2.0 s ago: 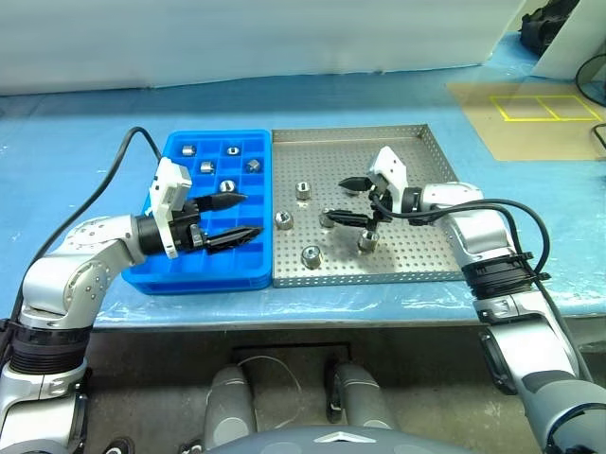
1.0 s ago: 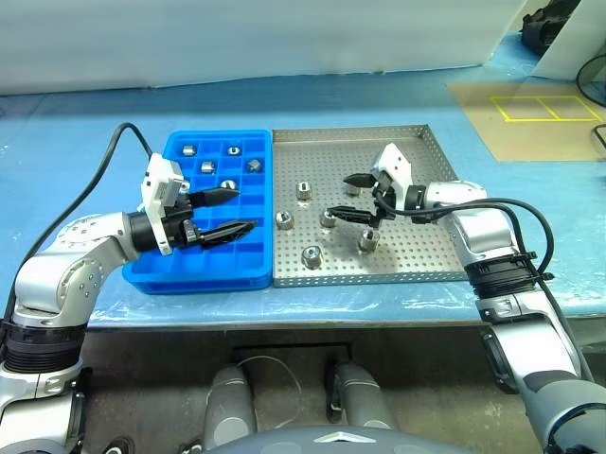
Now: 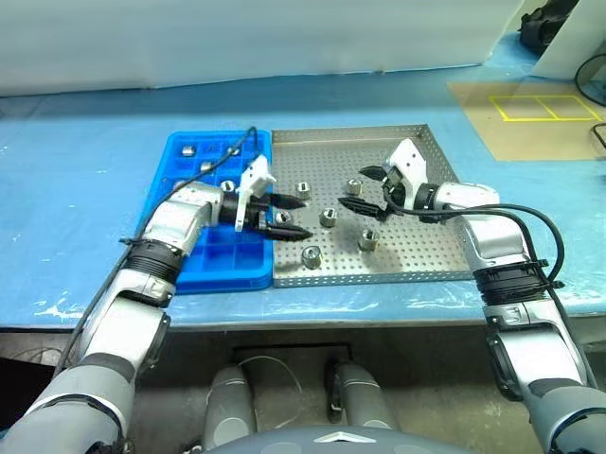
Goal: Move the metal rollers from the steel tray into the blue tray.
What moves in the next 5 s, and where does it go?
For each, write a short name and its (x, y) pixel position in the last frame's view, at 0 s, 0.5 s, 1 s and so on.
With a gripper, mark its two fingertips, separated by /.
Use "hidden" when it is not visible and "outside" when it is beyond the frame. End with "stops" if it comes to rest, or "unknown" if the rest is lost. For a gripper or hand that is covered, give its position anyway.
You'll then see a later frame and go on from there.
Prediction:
metal roller: (312, 256) (309, 256) (301, 255) (297, 255) (297, 252) (281, 245) (195, 228) (154, 216) (157, 219) (172, 229) hidden
metal roller: (328, 218) (325, 218) (317, 218) (311, 218) (310, 219) (310, 219) hidden hidden (331, 219) (336, 219) (323, 218)
metal roller: (368, 240) (364, 239) (354, 238) (348, 238) (347, 240) (351, 241) (370, 244) (383, 245) (372, 243) (377, 244) (364, 239)
metal roller: (283, 219) hidden hidden hidden hidden hidden hidden (296, 219) (287, 220) (292, 220) (277, 222)
metal roller: (353, 187) (347, 187) (339, 187) (333, 186) (331, 186) (336, 187) (357, 189) (370, 190) hidden hidden (347, 185)
metal roller: (303, 190) (299, 191) (290, 192) (284, 192) (281, 194) (285, 193) (305, 192) (318, 190) (308, 191) (312, 190) (296, 190)
left gripper: (307, 204)/(313, 235) (318, 227)/(316, 258) (320, 238)/(315, 272) (311, 240)/(302, 272) (307, 244)/(300, 267) (291, 236)/(286, 258) (202, 220)/(207, 239) (157, 208)/(170, 223) (158, 210)/(170, 225) (203, 150)/(219, 178) (298, 174)/(308, 201)
right gripper: (358, 171)/(337, 200) (370, 188)/(349, 218) (362, 203)/(344, 235) (361, 201)/(342, 231) (363, 201)/(341, 230) (354, 203)/(332, 232) (321, 200)/(305, 231) (299, 199)/(287, 231) (302, 198)/(291, 231) (311, 197)/(297, 228) (360, 173)/(336, 200)

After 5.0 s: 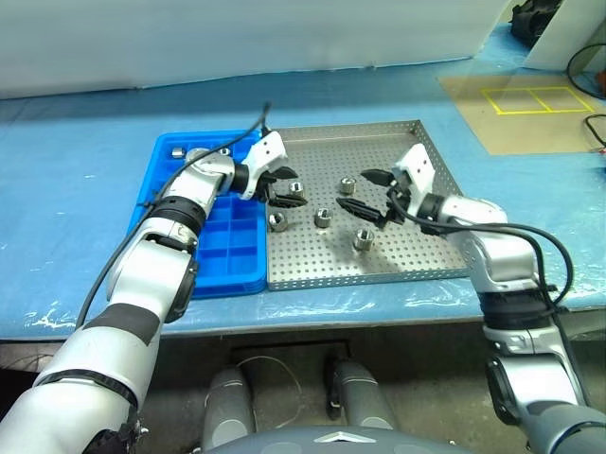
metal roller: hidden (124, 257) (117, 264) (110, 270) (103, 275) hidden hidden (145, 247) (166, 234) (162, 235) (161, 237)
metal roller: (323, 218) (303, 215) (289, 215) (283, 215) (277, 216) (257, 179) (232, 133) (177, 178) (185, 198) (197, 210) (198, 214)
metal roller: (364, 239) (345, 235) (331, 233) (326, 232) (320, 232) (323, 232) (327, 233) (356, 238) (372, 241) (367, 239) (366, 239)
metal roller: (277, 222) (260, 224) (247, 228) (241, 229) (236, 231) (238, 230) (241, 230) (272, 224) (288, 221) (283, 220) (281, 221)
metal roller: (347, 185) (326, 183) (310, 183) (304, 183) (297, 184) (301, 183) (305, 182) (325, 183) hidden (353, 184) (350, 185)
metal roller: (296, 190) hidden hidden hidden hidden hidden (256, 195) (289, 191) (307, 190) (302, 189) (300, 190)
left gripper: (298, 174)/(308, 201) (302, 191)/(314, 214) (299, 200)/(312, 221) (295, 204)/(305, 224) (291, 208)/(298, 227) (272, 172)/(279, 188) (249, 126)/(258, 141) (191, 168)/(200, 181) (195, 186)/(206, 198) (201, 189)/(220, 203) (261, 145)/(275, 167)
right gripper: (360, 173)/(336, 200) (384, 194)/(356, 218) (393, 202)/(363, 226) (390, 201)/(360, 224) (386, 200)/(357, 223) (370, 196)/(343, 221) (352, 191)/(328, 218) (329, 189)/(309, 219) (326, 189)/(307, 219) (329, 190)/(309, 220) (351, 180)/(329, 207)

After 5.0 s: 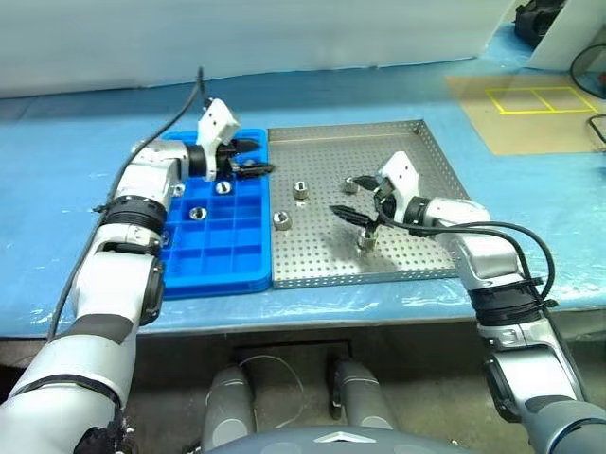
metal roller: (161, 237) (143, 247) (98, 279) (93, 285) (92, 287) (89, 288) hidden (166, 234) (173, 229) hidden (165, 229)
metal roller: (198, 214) (178, 221) (137, 243) (131, 248) (127, 250) (126, 251) hidden (202, 211) (209, 206) (201, 208) (200, 208)
metal roller: (366, 239) (354, 235) (318, 231) (314, 231) (312, 227) (304, 221) (258, 156) (198, 183) (197, 203) (190, 229) (188, 245)
metal roller: (281, 221) (269, 222) hidden hidden hidden hidden (233, 232) (288, 221) (294, 219) (286, 219) (285, 219)
metal roller: (350, 185) (336, 183) (294, 180) hidden (288, 179) hidden (295, 181) (361, 188) (365, 189) (360, 187) (359, 187)
metal roller: (300, 190) hidden hidden hidden hidden hidden (247, 196) (308, 191) (313, 192) (306, 190) (306, 189)
left gripper: (261, 145)/(275, 167) (331, 183)/(344, 206) (347, 205)/(358, 229) (324, 206)/(332, 230) (322, 216)/(329, 238) (313, 214)/(319, 231) (268, 149)/(276, 165) (207, 176)/(218, 190) (209, 198)/(219, 209) (201, 223)/(210, 236) (196, 224)/(208, 239)
right gripper: (351, 180)/(329, 207) (405, 186)/(375, 211) (420, 201)/(385, 222) (419, 201)/(383, 222) (412, 200)/(378, 222) (401, 197)/(369, 219) (344, 186)/(320, 215) (293, 180)/(276, 212) (290, 185)/(275, 218) (293, 189)/(277, 221) (296, 188)/(279, 220)

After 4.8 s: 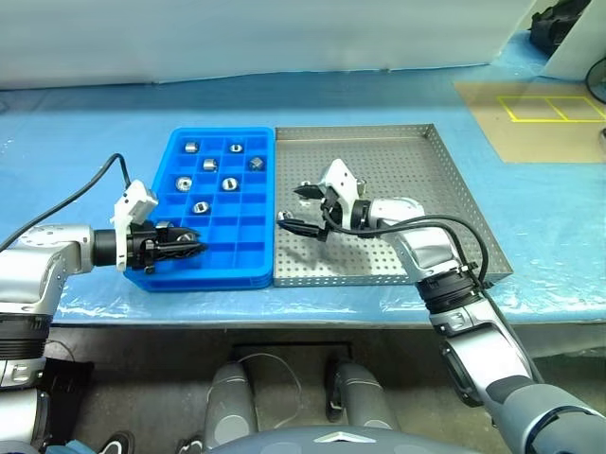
metal roller: (165, 229) (164, 229) (164, 230) hidden hidden (152, 236) (155, 233) (165, 228) (165, 229) (162, 230) (159, 231)
metal roller: (187, 240) (191, 251) (193, 258) (187, 260) (184, 261) (184, 261) (186, 260) (194, 256) (194, 256) (191, 257) (189, 258)
metal roller: (285, 219) (284, 219) (283, 219) (277, 219) (275, 218) (274, 206) (232, 197) (228, 189) (242, 194) (245, 199) (247, 203)
metal roller: (359, 187) hidden hidden (348, 185) (345, 184) (346, 184) (348, 185) (358, 187) (358, 187) (355, 187) (352, 186)
metal roller: (306, 189) (305, 190) (303, 190) (297, 189) (294, 189) hidden (297, 188) (306, 189) (306, 189) (303, 189) (300, 188)
left gripper: (199, 234)/(207, 247) (192, 209)/(208, 227) (196, 194)/(216, 214) (217, 200)/(232, 220) (229, 207)/(240, 231) (221, 197)/(231, 221) (178, 180)/(193, 204) (168, 187)/(187, 210) (178, 188)/(199, 208) (189, 188)/(209, 208) (201, 189)/(219, 210)
right gripper: (293, 190)/(276, 222) (300, 186)/(282, 216) (298, 194)/(280, 223) (286, 210)/(267, 239) (284, 210)/(266, 230) (282, 200)/(265, 212) (239, 190)/(224, 207) (236, 182)/(221, 200) (248, 183)/(227, 201) (281, 164)/(262, 178) (318, 140)/(303, 147)

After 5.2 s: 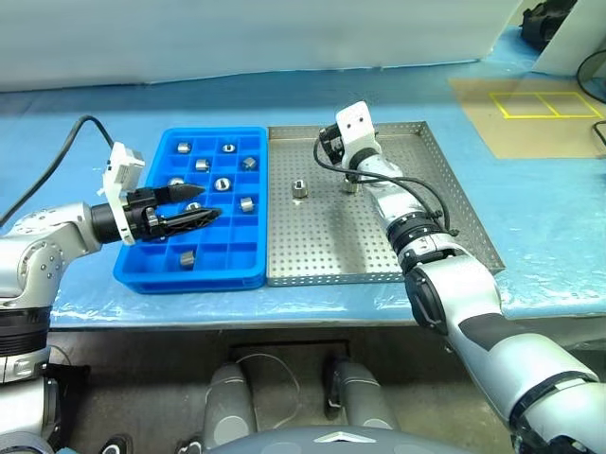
metal roller: (351, 185) (348, 184) (348, 184) (343, 180) (254, 193) (222, 206) (222, 227) (218, 228) stops
left gripper: (205, 189)/(223, 211) (214, 193)/(229, 217) (215, 193)/(230, 217) (213, 190)/(228, 211) (153, 182)/(173, 203) (136, 186)/(158, 207) (151, 183)/(172, 204) (179, 187)/(200, 206) (188, 181)/(206, 201) (189, 186)/(207, 207) (191, 186)/(208, 207)
right gripper: (333, 130)/(320, 134) (361, 148)/(343, 164) (347, 166)/(330, 181) (346, 168)/(333, 185) (257, 183)/(243, 200) (230, 197)/(212, 214) (236, 186)/(214, 207) (302, 151)/(278, 167) (288, 166)/(274, 183) (287, 176)/(276, 193) (285, 175)/(275, 192)

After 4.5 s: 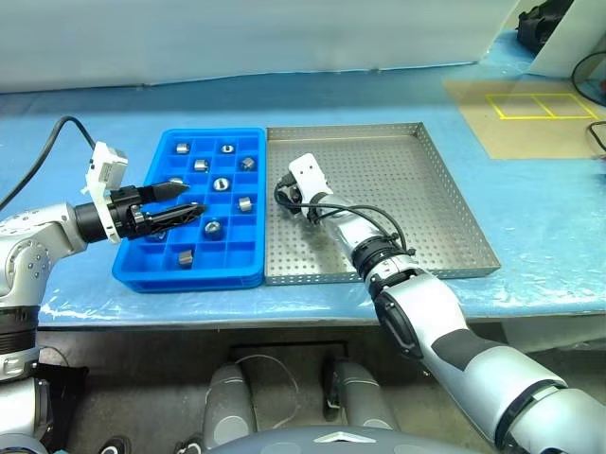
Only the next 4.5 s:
metal roller: (294, 190) (289, 189) (283, 187) (264, 193) (255, 214) (251, 234) (248, 253) stops
left gripper: (189, 186)/(207, 207) (191, 186)/(208, 207) (192, 186)/(209, 207) (180, 188)/(196, 212) (182, 178)/(199, 202) (182, 162)/(204, 183) (182, 146)/(208, 165) (175, 134)/(206, 147) (162, 122)/(197, 130) (158, 117)/(195, 123)
right gripper: (287, 176)/(276, 193) (285, 175)/(275, 192) (283, 174)/(273, 191) (259, 181)/(251, 198) (255, 183)/(247, 202) (265, 166)/(251, 185) (274, 150)/(255, 169) (306, 139)/(284, 154) (319, 130)/(300, 146) (328, 124)/(311, 142)

